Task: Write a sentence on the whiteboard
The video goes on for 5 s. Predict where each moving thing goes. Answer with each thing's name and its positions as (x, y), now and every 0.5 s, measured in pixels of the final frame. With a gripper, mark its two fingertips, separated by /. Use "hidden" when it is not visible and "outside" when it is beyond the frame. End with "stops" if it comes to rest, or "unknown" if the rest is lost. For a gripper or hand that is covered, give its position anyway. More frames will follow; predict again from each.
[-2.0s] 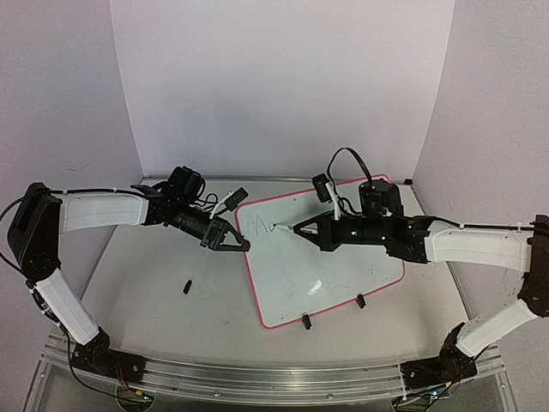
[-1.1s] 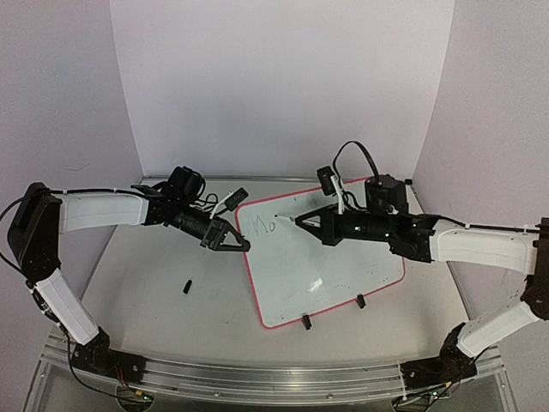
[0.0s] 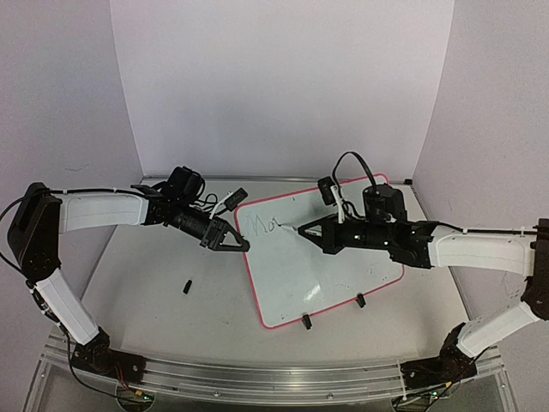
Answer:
right gripper: (298, 232)/(298, 228) (297, 230)/(297, 227) (299, 228)/(299, 223) (302, 226)/(302, 221) (302, 227)/(302, 223) (301, 226)/(301, 222) (301, 222)/(301, 217) (300, 221)/(300, 217) (301, 227)/(301, 223) (302, 230)/(302, 226) (304, 230)/(304, 226)

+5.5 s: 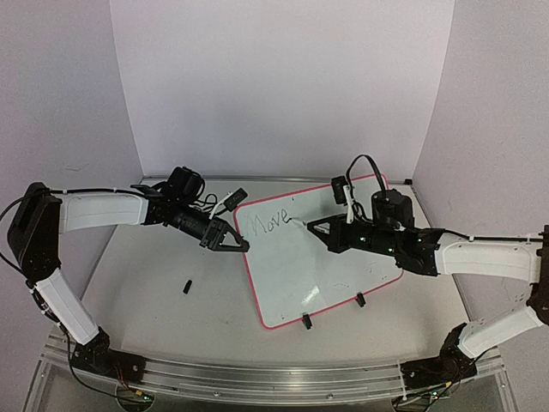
white marker: (310, 226) (312, 225) (327, 215) (326, 218) (324, 218) (325, 220) (326, 220) (327, 217) (328, 218) (329, 218) (330, 213)
right gripper: (306, 227)/(306, 224) (310, 227)/(310, 222) (324, 217)/(324, 213) (322, 220)/(322, 215) (321, 220)/(322, 216) (322, 222)/(323, 218) (323, 222)/(324, 218) (325, 219)/(325, 215) (326, 220)/(326, 216) (326, 220)/(326, 215) (327, 214)/(327, 210)

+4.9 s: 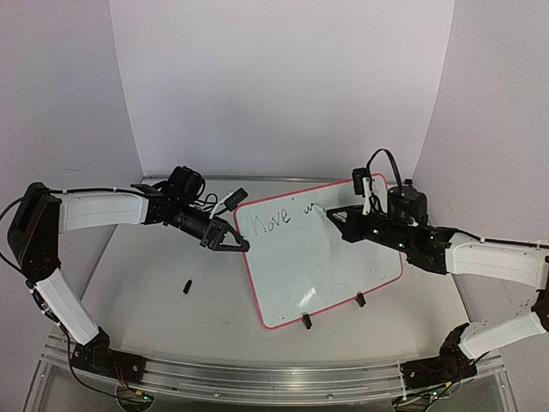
white marker: (329, 213) (340, 211) (334, 214) (334, 217) (336, 220) (338, 215) (334, 213) (332, 212) (341, 209) stops
right gripper: (326, 215)/(326, 210) (336, 212)/(337, 209) (332, 216)/(332, 212) (331, 218)/(332, 214) (333, 221)/(334, 217) (335, 216)/(335, 212) (331, 214)/(332, 210) (330, 212)/(331, 208) (338, 210)/(339, 206) stops

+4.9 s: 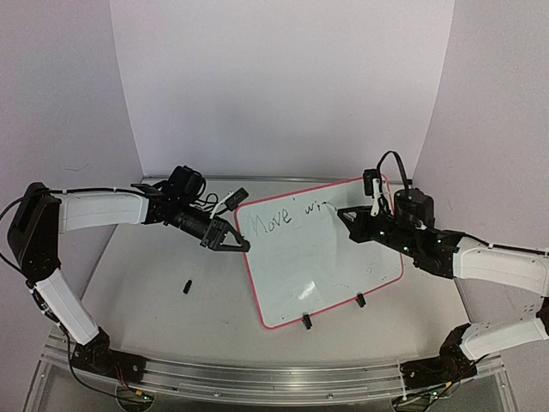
white marker: (339, 213) (346, 211) (341, 210) (339, 211) (340, 215) (343, 216) (342, 195) (341, 200) (343, 208) (345, 216) (343, 214)
right gripper: (336, 214)/(337, 209) (343, 212)/(343, 208) (338, 211)/(339, 207) (337, 212)/(338, 207) (338, 216)/(339, 212) (340, 217)/(341, 213) (340, 196)/(341, 191) (338, 201)/(339, 197) (340, 209)/(341, 204) (342, 217)/(343, 213) (341, 215)/(341, 211)

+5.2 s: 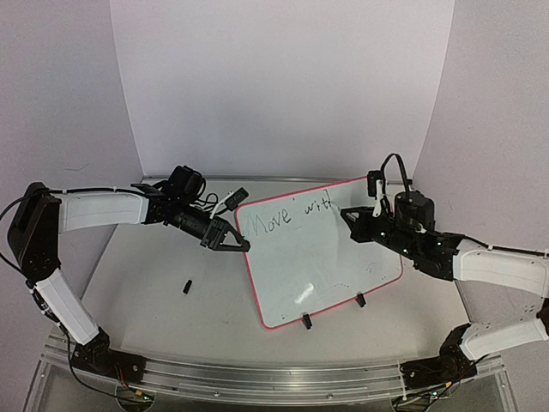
white marker: (342, 213) (345, 210) (348, 215) (350, 215) (355, 214) (361, 213) (327, 235) (293, 257) (277, 268) (275, 270) (273, 272)
right gripper: (340, 214)/(341, 209) (343, 210)/(344, 206) (346, 215)/(347, 211) (347, 217)/(348, 213) (351, 215)/(352, 211) (358, 214)/(359, 210) (324, 237)/(324, 233) (289, 260)/(289, 255) (274, 270)/(274, 266) (271, 273)/(271, 268) (269, 275)/(269, 270)

